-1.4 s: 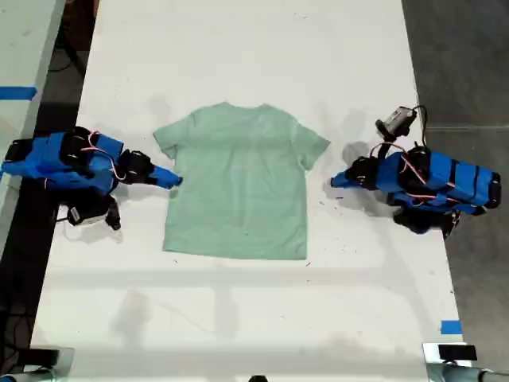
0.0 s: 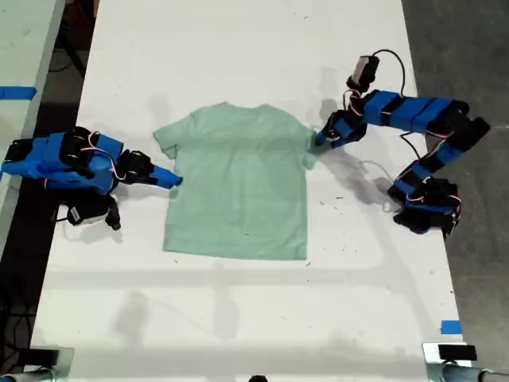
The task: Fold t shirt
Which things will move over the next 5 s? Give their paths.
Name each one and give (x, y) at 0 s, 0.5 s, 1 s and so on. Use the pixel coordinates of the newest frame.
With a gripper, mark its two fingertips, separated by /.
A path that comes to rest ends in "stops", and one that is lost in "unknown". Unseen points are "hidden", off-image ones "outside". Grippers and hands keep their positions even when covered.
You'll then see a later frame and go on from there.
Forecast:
light green t-shirt: (238, 180) (258, 175) (253, 177) stops
robot's right gripper: (332, 138)/(342, 142) (341, 122)/(343, 123) (271, 149)/(273, 149) (288, 149)/(303, 153) (326, 177)/(327, 177) (335, 181)/(337, 181) stops

